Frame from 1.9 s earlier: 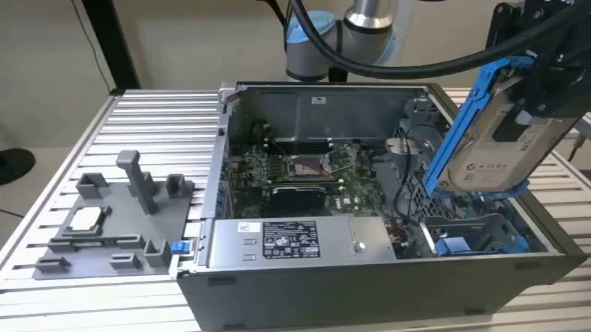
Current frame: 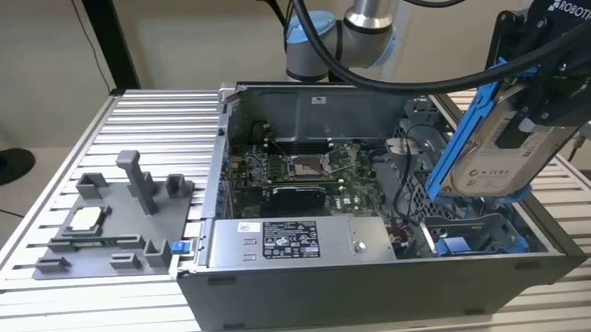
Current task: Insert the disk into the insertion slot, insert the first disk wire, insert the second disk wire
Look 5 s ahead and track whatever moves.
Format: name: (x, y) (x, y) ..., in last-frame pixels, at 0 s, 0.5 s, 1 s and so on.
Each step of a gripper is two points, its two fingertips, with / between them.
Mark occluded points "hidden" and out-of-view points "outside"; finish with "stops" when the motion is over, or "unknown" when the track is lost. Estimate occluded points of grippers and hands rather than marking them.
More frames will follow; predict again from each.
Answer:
hard disk in blue caddy: (509, 137) (511, 139) (514, 141) (515, 142) (515, 142) (516, 143) (516, 144) (517, 145) (517, 146) (516, 149) (515, 153)
gripper: (498, 137)/(498, 137) (503, 138)/(503, 138) (505, 139)/(505, 139) (505, 140)/(505, 140) (506, 141)/(506, 141) (506, 142)/(506, 142) (507, 142)/(507, 142) stops

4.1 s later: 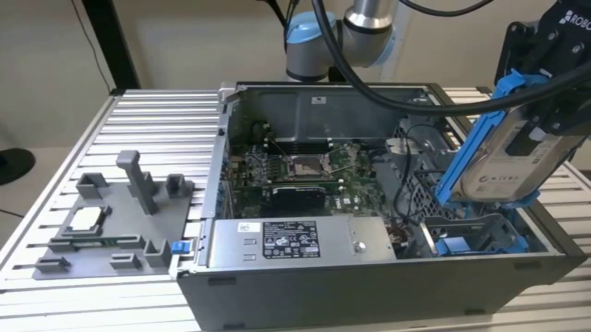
hard disk in blue caddy: (517, 147) (516, 150) (515, 154) (514, 157) (513, 160) (511, 163) (510, 165) (509, 168) (508, 170) (506, 172) (505, 174)
gripper: (508, 144)/(508, 144) (509, 144)/(509, 144) (508, 148)/(508, 148) (506, 154)/(506, 154) (504, 158)/(504, 158) (503, 161)/(503, 161) (501, 163)/(501, 163) (500, 166)/(500, 166) (499, 168)/(499, 168) (497, 169)/(497, 169) (496, 172)/(496, 172)

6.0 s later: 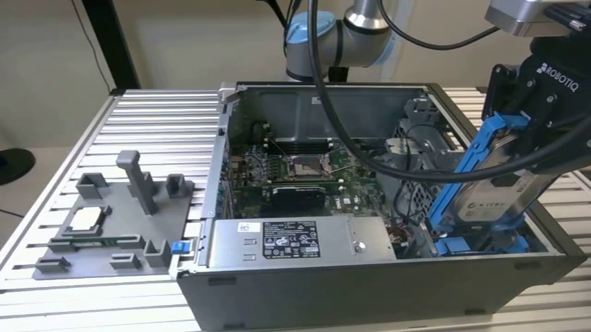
hard disk in blue caddy: (503, 176) (503, 177) (502, 178) (502, 179) (501, 180) (501, 181) (501, 182) (501, 184) (499, 185) (497, 188) (495, 190)
gripper: (495, 173)/(495, 173) (494, 175)/(494, 175) (494, 175)/(494, 175) (493, 176)/(493, 176) (493, 176)/(493, 176) (493, 177)/(493, 177) (493, 178)/(493, 178) (493, 179)/(493, 179) (492, 181)/(492, 181) (491, 183)/(491, 183) (488, 184)/(488, 184)

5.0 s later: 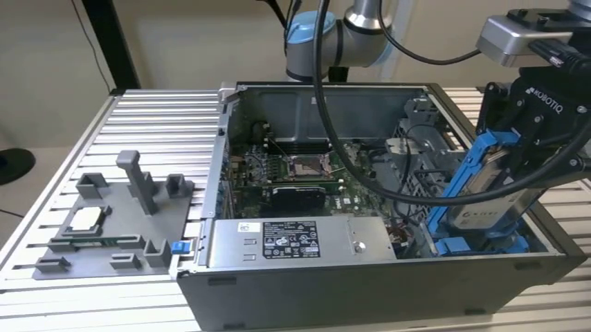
hard disk in blue caddy: (495, 190) (493, 192) (489, 196) (484, 203) (481, 207) (479, 208) (479, 208) (479, 208) (479, 208) (460, 239) (452, 251)
gripper: (488, 184)/(488, 184) (486, 186)/(486, 186) (482, 190)/(482, 190) (479, 195)/(479, 195) (476, 200)/(476, 200) (475, 201)/(475, 201) (475, 201)/(475, 201) (475, 201)/(475, 201) (475, 201)/(475, 201) (462, 169)/(501, 224) (466, 163)/(506, 217)

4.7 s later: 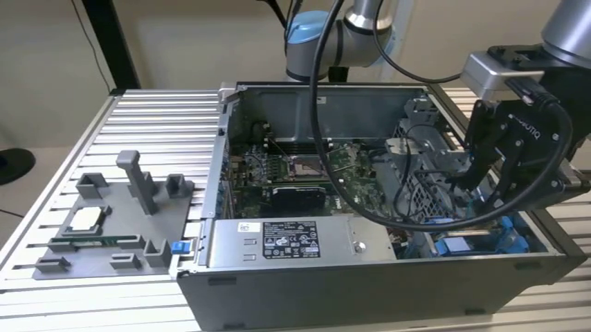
gripper: (463, 168)/(502, 222) (469, 159)/(510, 213) (469, 153)/(511, 207) (463, 148)/(503, 200) (458, 144)/(496, 194) stops

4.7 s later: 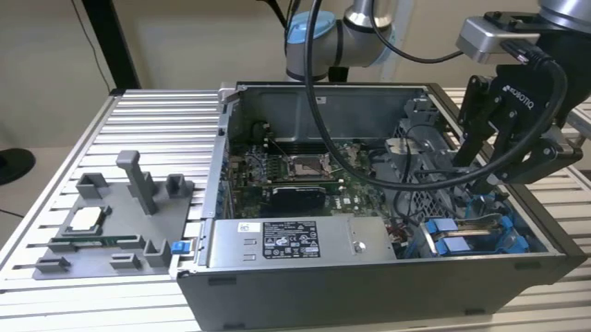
gripper: (457, 146)/(494, 197) (457, 146)/(494, 197) (457, 146)/(494, 197) (456, 146)/(493, 197) (454, 143)/(489, 194) (453, 145)/(486, 197) (448, 147)/(480, 199) stops

